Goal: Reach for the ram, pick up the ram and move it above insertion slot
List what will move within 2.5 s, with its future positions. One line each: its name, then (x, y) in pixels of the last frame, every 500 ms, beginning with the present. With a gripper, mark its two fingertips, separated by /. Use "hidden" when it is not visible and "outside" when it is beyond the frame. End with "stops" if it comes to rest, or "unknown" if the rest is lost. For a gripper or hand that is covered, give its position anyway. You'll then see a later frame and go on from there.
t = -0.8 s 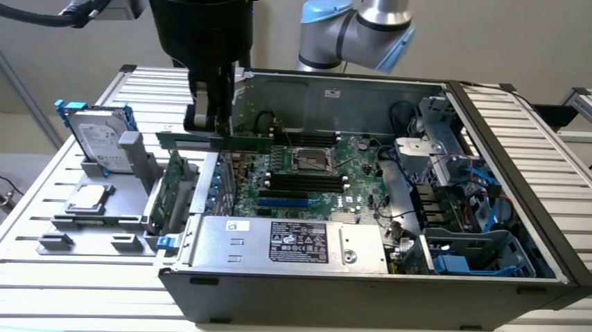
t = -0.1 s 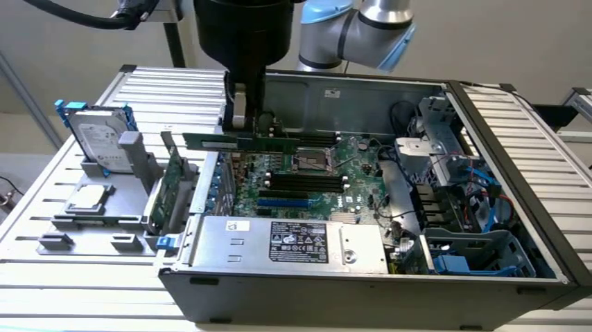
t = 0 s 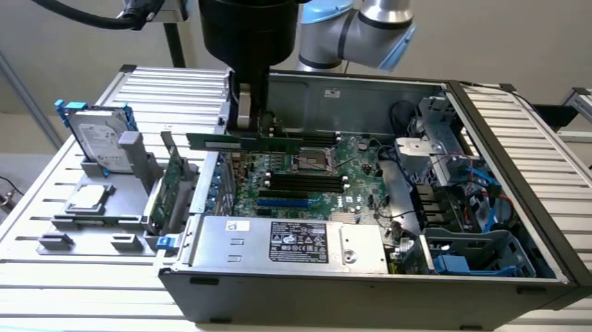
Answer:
green RAM module: (244, 144) (259, 142) (272, 140) (280, 136) (289, 129) (295, 124)
gripper: (257, 144)/(257, 146) (271, 143)/(271, 145) (283, 141)/(283, 143) (291, 136)/(291, 138) (300, 130)/(300, 132) (307, 125)/(307, 127)

